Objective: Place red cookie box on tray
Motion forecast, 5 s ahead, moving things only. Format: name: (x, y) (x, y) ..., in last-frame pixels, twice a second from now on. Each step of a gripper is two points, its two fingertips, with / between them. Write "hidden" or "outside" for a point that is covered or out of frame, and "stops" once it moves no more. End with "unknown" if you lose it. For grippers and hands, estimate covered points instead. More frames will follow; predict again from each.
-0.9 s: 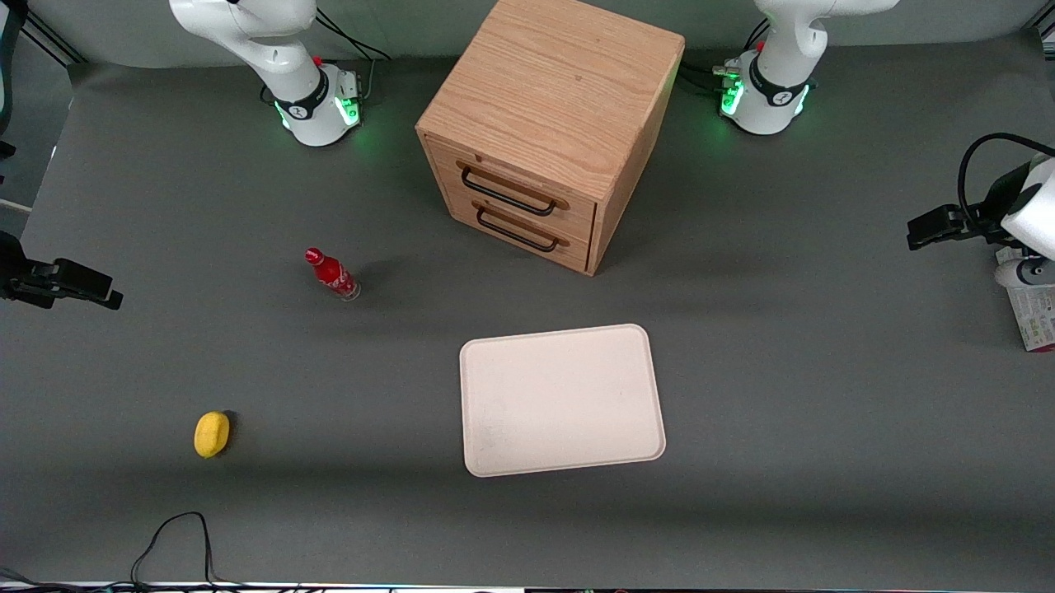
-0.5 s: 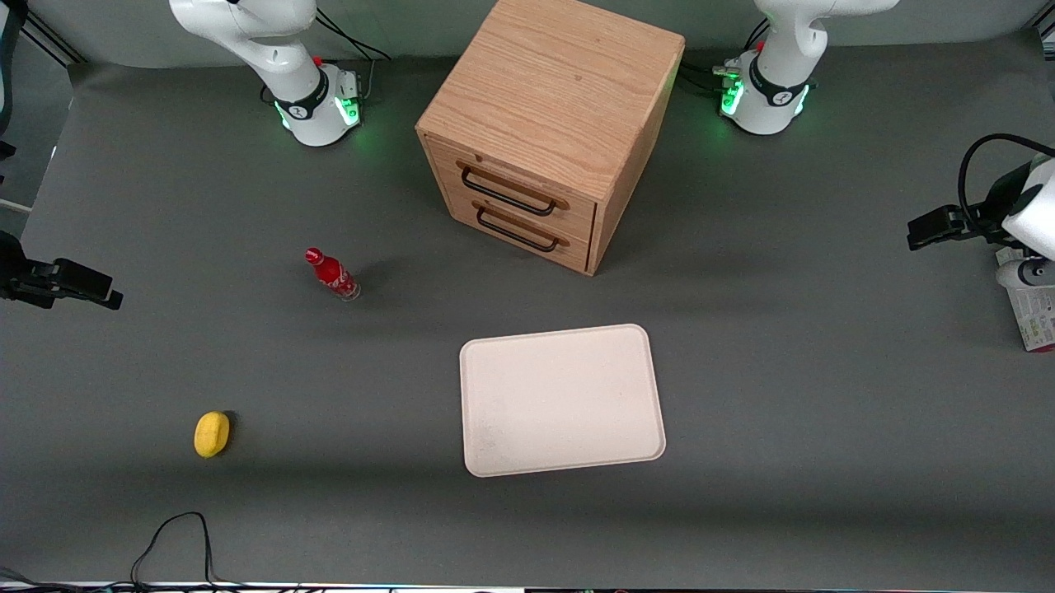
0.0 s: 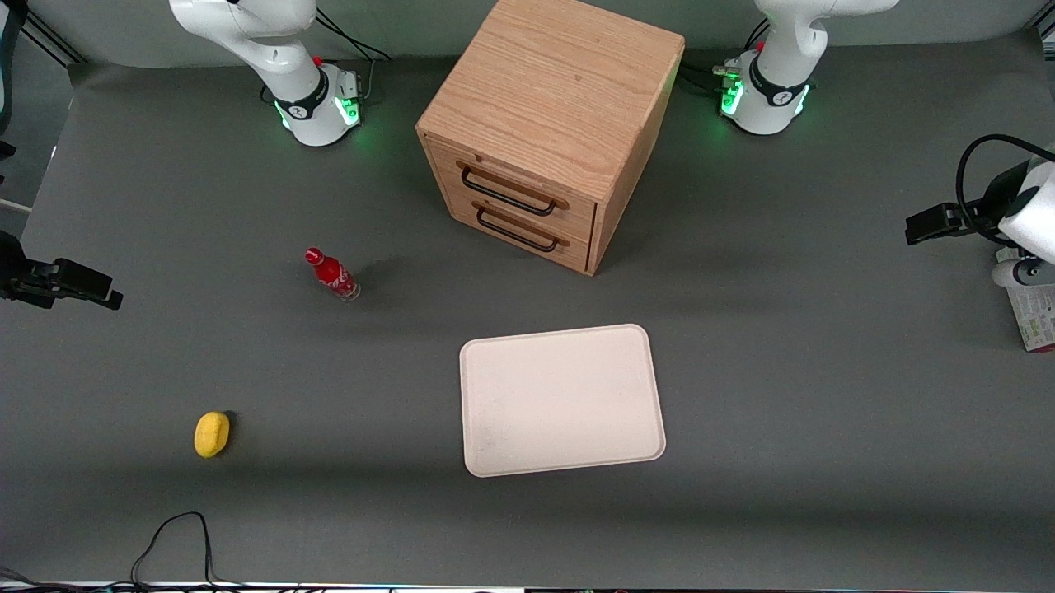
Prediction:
red cookie box: (1035, 292) (1035, 292) (1035, 292) (1035, 292) (1035, 292) (1035, 292) (1035, 292) (1033, 292) (1039, 288) (1051, 272) hidden
right gripper: (908, 239)/(907, 224) (974, 244)/(978, 229) outside outside outside outside (1017, 282)/(1053, 277) (1024, 284)/(1050, 280) outside outside outside

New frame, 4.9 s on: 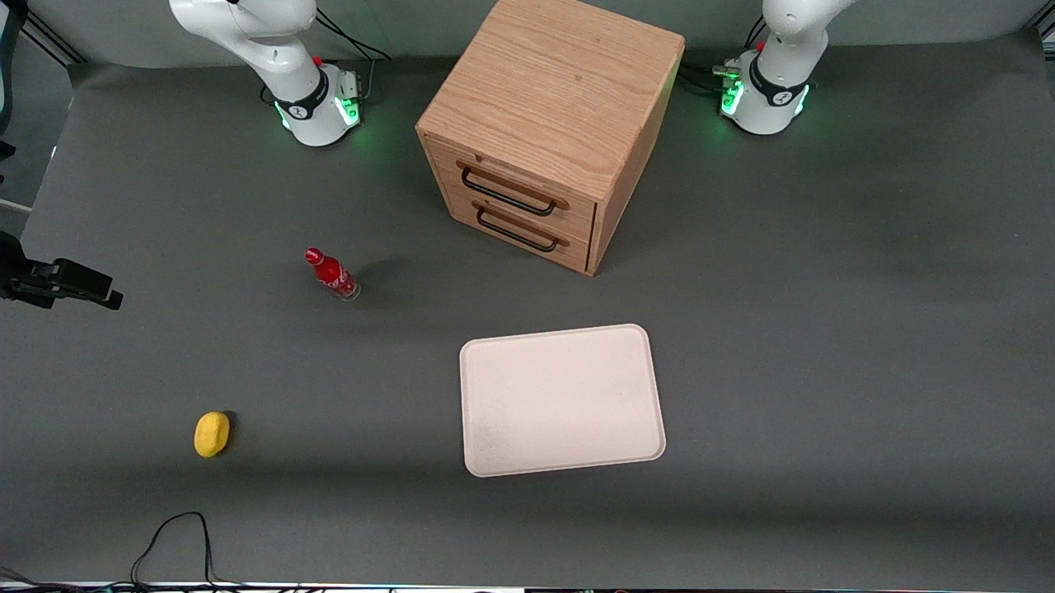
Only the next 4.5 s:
red cookie box: hidden hidden hidden hidden (655, 369) (645, 376) (638, 381) stops
right gripper: outside outside outside outside (647, 369)/(667, 367) (636, 376)/(656, 375) (628, 381)/(649, 379) (621, 382)/(653, 378) (626, 378)/(673, 372) (644, 369)/(692, 364)

